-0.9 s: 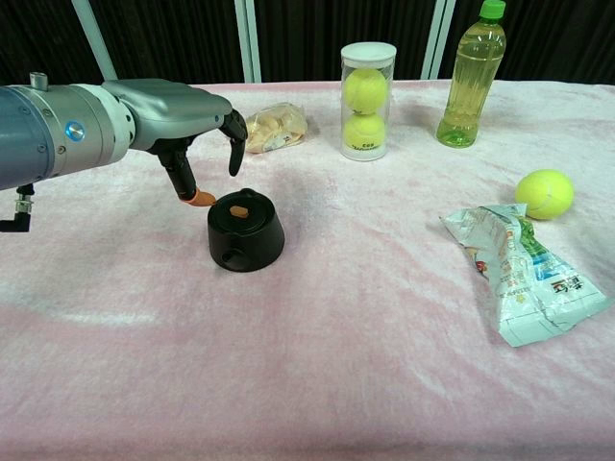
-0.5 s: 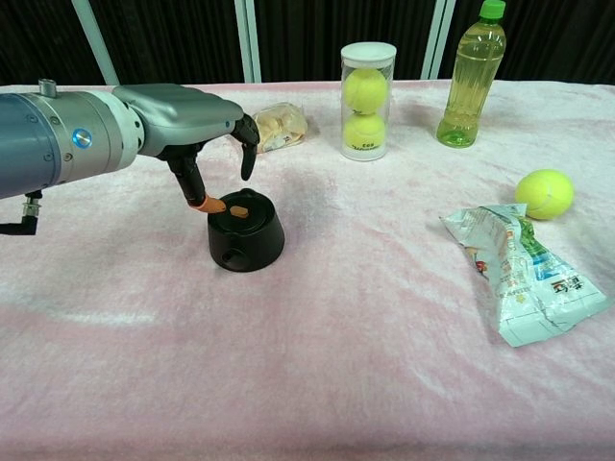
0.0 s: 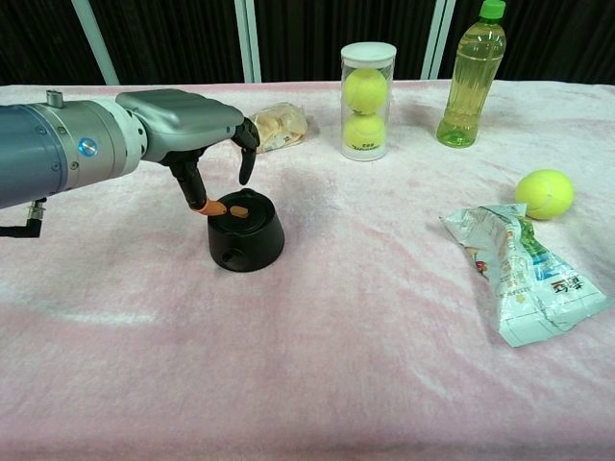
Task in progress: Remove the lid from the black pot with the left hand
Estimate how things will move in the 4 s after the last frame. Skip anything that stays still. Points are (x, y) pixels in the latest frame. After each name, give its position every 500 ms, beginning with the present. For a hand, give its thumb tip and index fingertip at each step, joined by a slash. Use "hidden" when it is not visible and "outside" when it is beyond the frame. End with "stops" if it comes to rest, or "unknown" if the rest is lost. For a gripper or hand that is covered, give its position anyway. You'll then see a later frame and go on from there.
black pot lid with wooden knob: (240, 213) (240, 213) (243, 212) (244, 209) (231, 165) (154, 181) (162, 206) (175, 218) (178, 222)
five-fingered robot hand: (225, 209)/(243, 183) (233, 217)/(248, 196) (238, 216)/(247, 203) (240, 208)/(248, 200) (226, 162)/(234, 151) (147, 178)/(156, 168) (157, 205)/(166, 195) (160, 228)/(196, 170) (101, 181)/(148, 81)

